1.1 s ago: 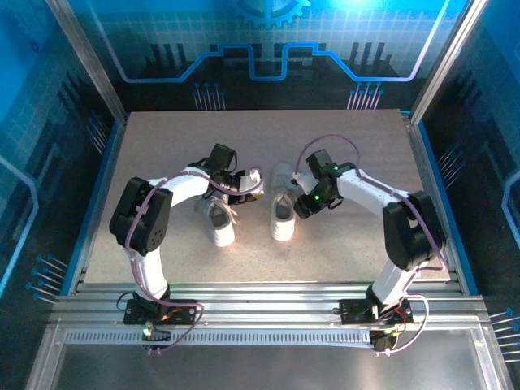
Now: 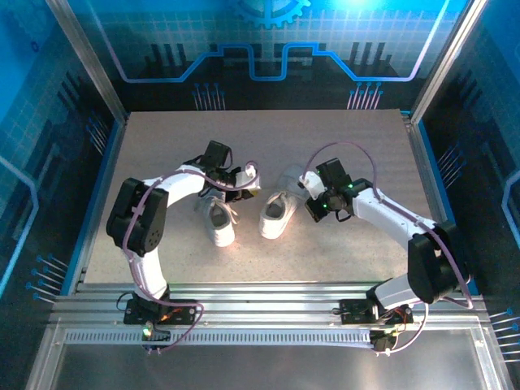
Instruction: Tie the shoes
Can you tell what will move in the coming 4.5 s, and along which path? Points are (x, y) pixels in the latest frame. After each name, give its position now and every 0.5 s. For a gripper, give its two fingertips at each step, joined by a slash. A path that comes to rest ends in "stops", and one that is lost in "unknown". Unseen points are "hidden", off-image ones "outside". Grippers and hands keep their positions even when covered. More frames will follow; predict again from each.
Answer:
robot's left gripper: (256, 193)/(256, 193) (249, 190)/(249, 190) (247, 190)/(247, 190) (245, 177)/(247, 189) (261, 207)/(261, 213) (265, 203)/(266, 213) (197, 153)/(213, 165) (160, 180)/(187, 180) (173, 180)/(198, 182) (173, 179)/(199, 181)
robot's right gripper: (310, 207)/(310, 207) (317, 211)/(317, 211) (321, 212)/(321, 212) (312, 201)/(327, 195) (299, 196)/(306, 194) (288, 185)/(297, 182) (320, 170)/(343, 162) (333, 185)/(361, 179) stops

